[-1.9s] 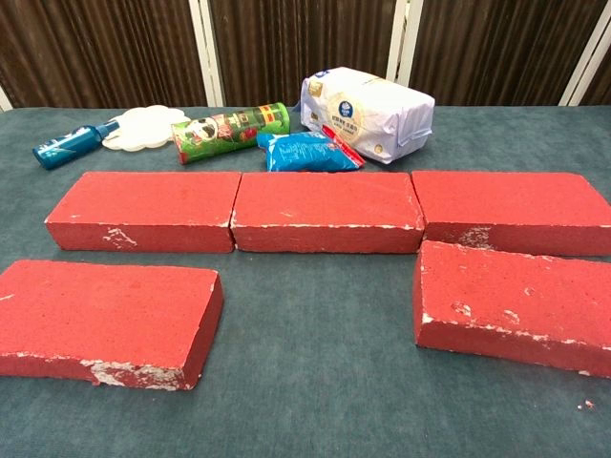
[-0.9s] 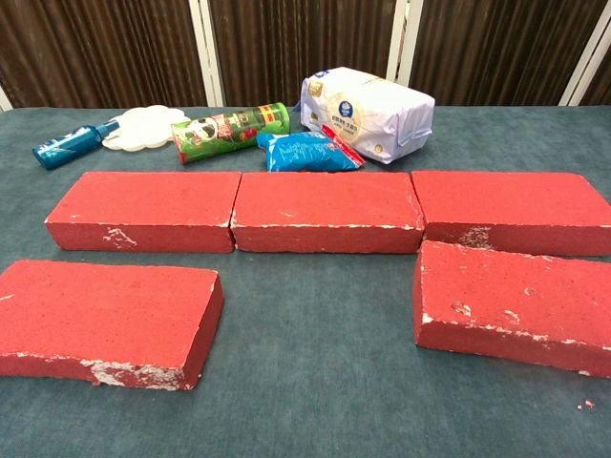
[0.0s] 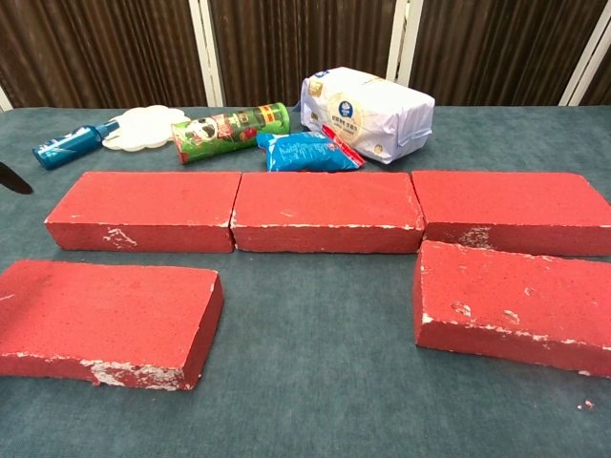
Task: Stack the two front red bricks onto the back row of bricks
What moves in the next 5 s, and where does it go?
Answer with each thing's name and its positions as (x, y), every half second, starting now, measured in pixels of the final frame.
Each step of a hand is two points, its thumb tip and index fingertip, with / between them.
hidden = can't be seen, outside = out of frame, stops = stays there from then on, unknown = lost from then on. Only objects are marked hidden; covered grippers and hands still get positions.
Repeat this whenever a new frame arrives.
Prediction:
red brick with white scuffed patch: (95, 323) (95, 323) (95, 323) (95, 323) (96, 321) (98, 318) (100, 319) (99, 323) (100, 319) (96, 313) (77, 293)
left robot hand: (0, 291)/(32, 191) (0, 329)/(91, 227) (18, 338)/(109, 238) (36, 363)/(128, 254) (56, 380)/(147, 265) (74, 379)/(160, 266) (83, 375)/(167, 263) (88, 373)/(171, 263) (92, 368)/(170, 263) (90, 359)/(163, 258) (59, 338)/(136, 237)

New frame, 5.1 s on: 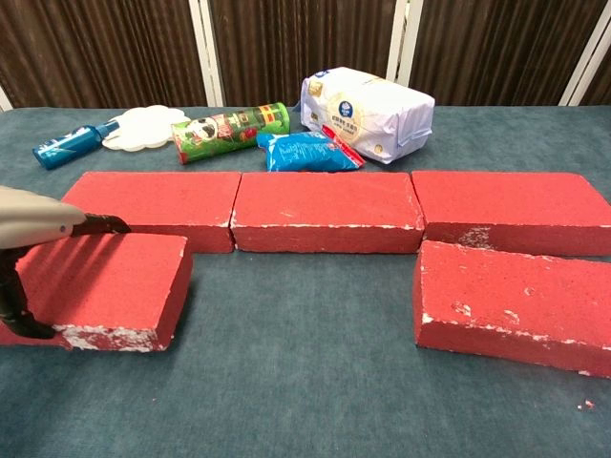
red brick with white scuffed patch: (74, 290) (89, 204) (139, 178) (199, 172) (219, 169) (232, 173) (239, 180) (235, 177) (228, 176) (229, 180) (234, 183)
left robot hand: (53, 334)/(131, 234) (74, 247)/(141, 146) (151, 213)/(204, 127) (211, 201)/(260, 127) (235, 194)/(271, 127) (251, 197)/(277, 131) (255, 203)/(282, 138) (249, 200)/(280, 135) (243, 199)/(274, 133) (243, 203)/(274, 137) (244, 204)/(276, 138)

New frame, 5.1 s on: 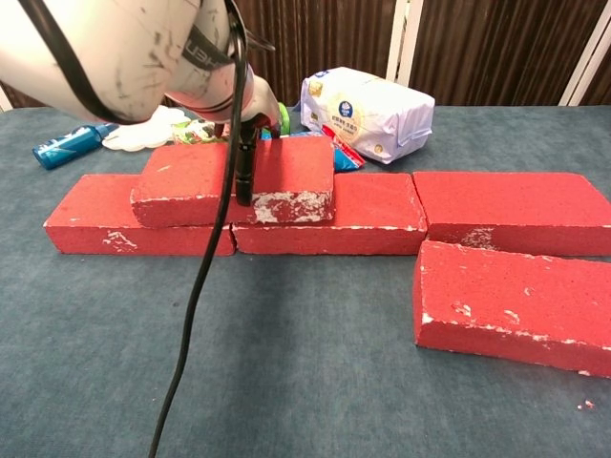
left robot hand: (244, 204)/(277, 138) (243, 204)/(277, 138) (243, 206)/(279, 140) (239, 206)/(274, 140) (239, 206)/(274, 141) (241, 207)/(276, 141) (241, 205)/(274, 139) (242, 210)/(272, 142) (248, 206)/(276, 136) (265, 156)/(295, 73) (140, 26)/(167, 0)

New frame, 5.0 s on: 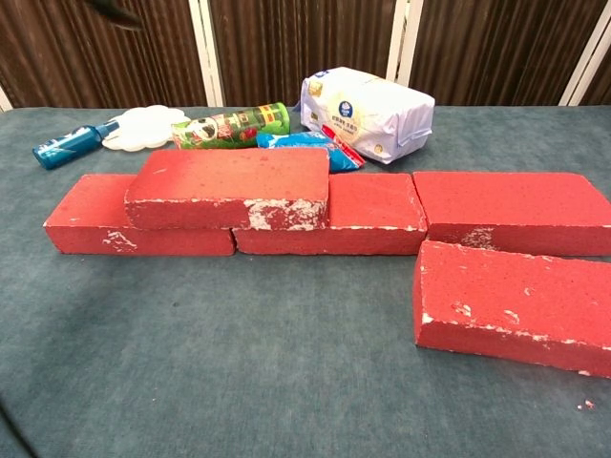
red brick with pitted top: (527, 308) (527, 308) (527, 308) (527, 308) (527, 308) (525, 306) (524, 305) (518, 277) (518, 181) (504, 134) (476, 157)
right robot hand: outside outside outside (607, 376)/(530, 234) (594, 349)/(535, 228) (565, 356)/(510, 239) (555, 354)/(502, 243) (546, 326)/(493, 218) (553, 226)/(496, 122) (521, 167)/(477, 81) (488, 187)/(437, 111)

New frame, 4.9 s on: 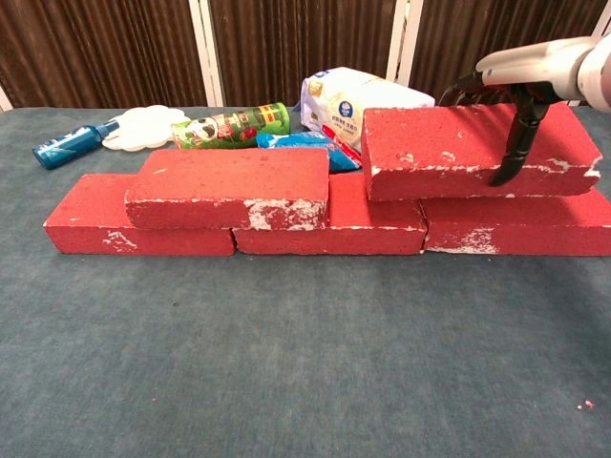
red brick with pitted top: (479, 153) (463, 176) (452, 174) (443, 175) (437, 177) (433, 181) (434, 181) (434, 181) (433, 181) (428, 181) (427, 180)
right robot hand: (492, 183)/(439, 106) (475, 203)/(428, 131) (465, 202)/(417, 130) (456, 202)/(409, 132) (450, 205)/(403, 135) (445, 208)/(400, 139) (444, 209)/(400, 140) (446, 210)/(400, 140) (445, 209)/(400, 140) (440, 208)/(395, 140) (439, 208)/(394, 139)

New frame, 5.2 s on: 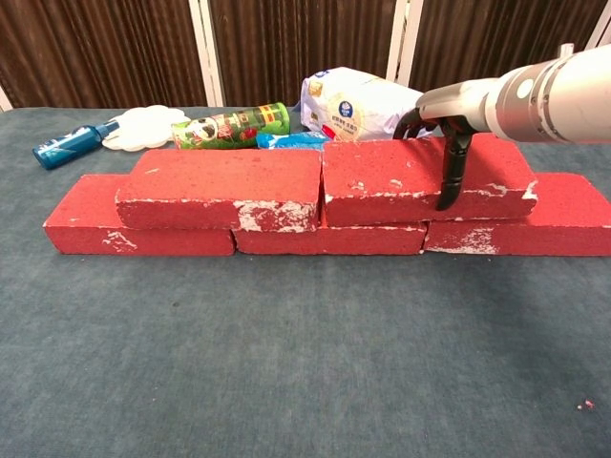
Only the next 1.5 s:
right robot hand: (438, 208)/(394, 139) (433, 203)/(392, 135) (456, 172)/(413, 86) (497, 131)/(451, 21)

